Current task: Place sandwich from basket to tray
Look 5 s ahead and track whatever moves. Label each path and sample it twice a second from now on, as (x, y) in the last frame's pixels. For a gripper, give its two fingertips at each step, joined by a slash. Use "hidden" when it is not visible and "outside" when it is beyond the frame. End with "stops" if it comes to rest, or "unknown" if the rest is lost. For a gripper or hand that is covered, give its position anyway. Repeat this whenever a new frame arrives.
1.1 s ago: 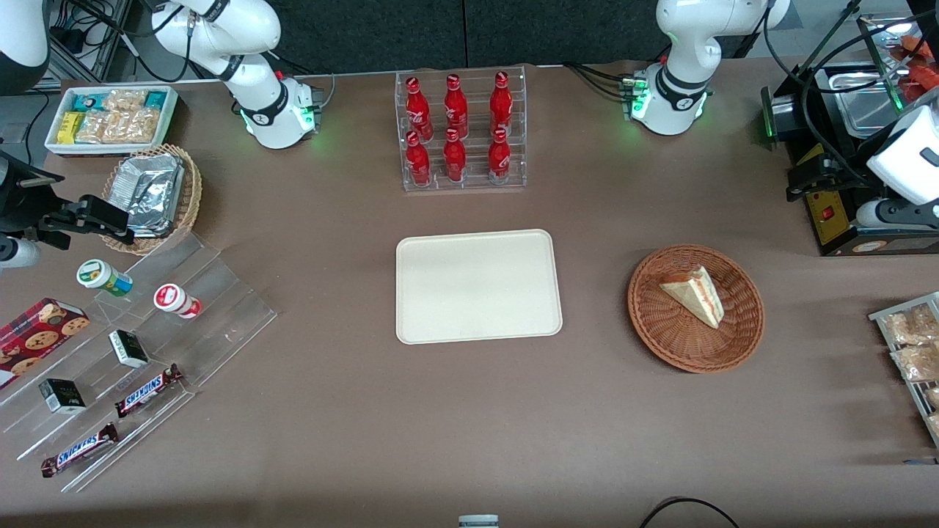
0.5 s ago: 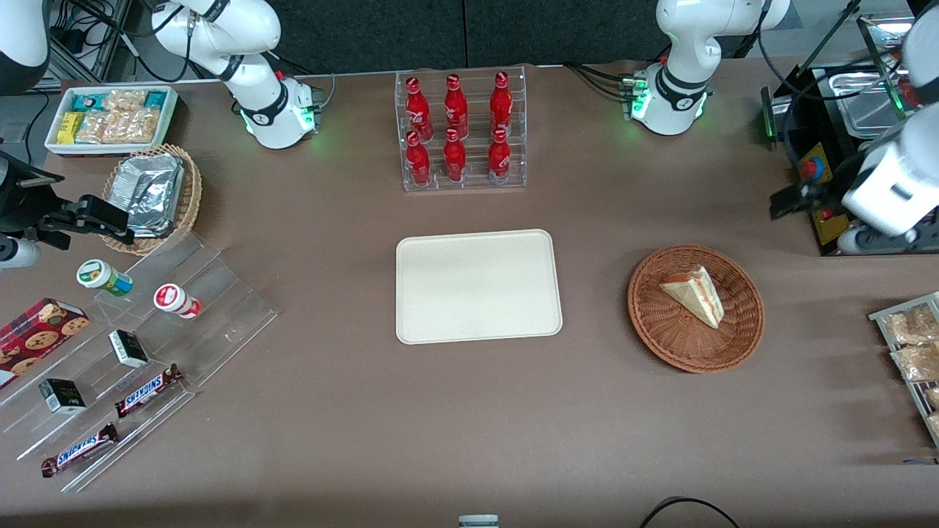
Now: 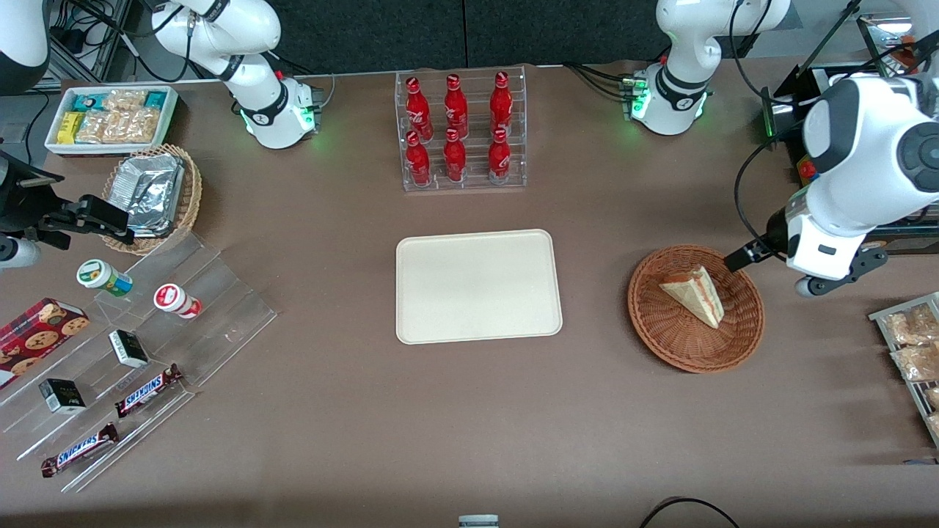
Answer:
triangular sandwich: (697, 295) (697, 295) (697, 295) (697, 295) (697, 295) (700, 292) (704, 289) (664, 290) (620, 292) (576, 294) (532, 297)
gripper: (730, 266)/(772, 245) (712, 292)/(744, 262) (696, 295)/(724, 267) (690, 293)/(719, 266) (687, 299)/(714, 272) (684, 294)/(706, 271) (694, 280)/(702, 272) (693, 276)/(701, 271) (623, 267)/(632, 264) (567, 266)/(576, 265) (520, 273)/(528, 273)

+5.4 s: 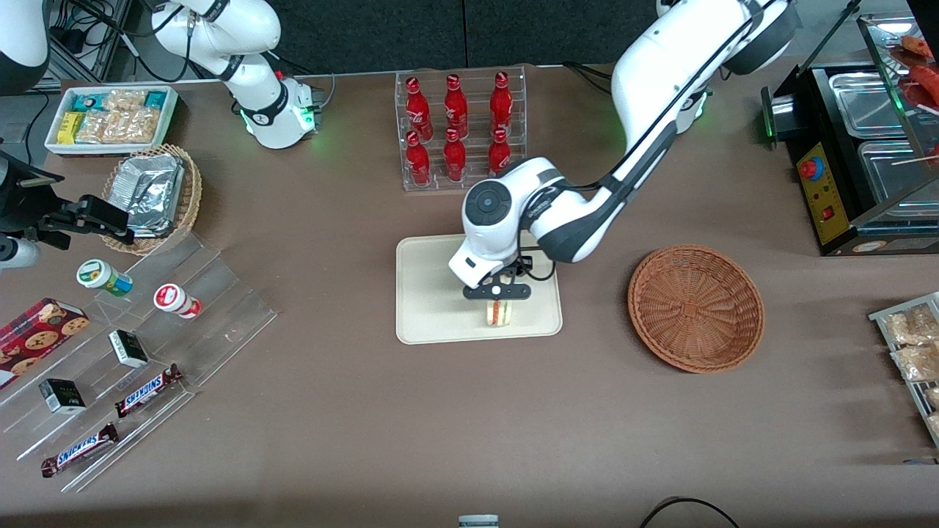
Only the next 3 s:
gripper: (498, 278)/(506, 278) (491, 279)/(499, 278) (487, 277)/(499, 276) (474, 280)/(511, 277) (477, 287)/(518, 280) (558, 303)/(604, 290) (626, 311)/(674, 297)

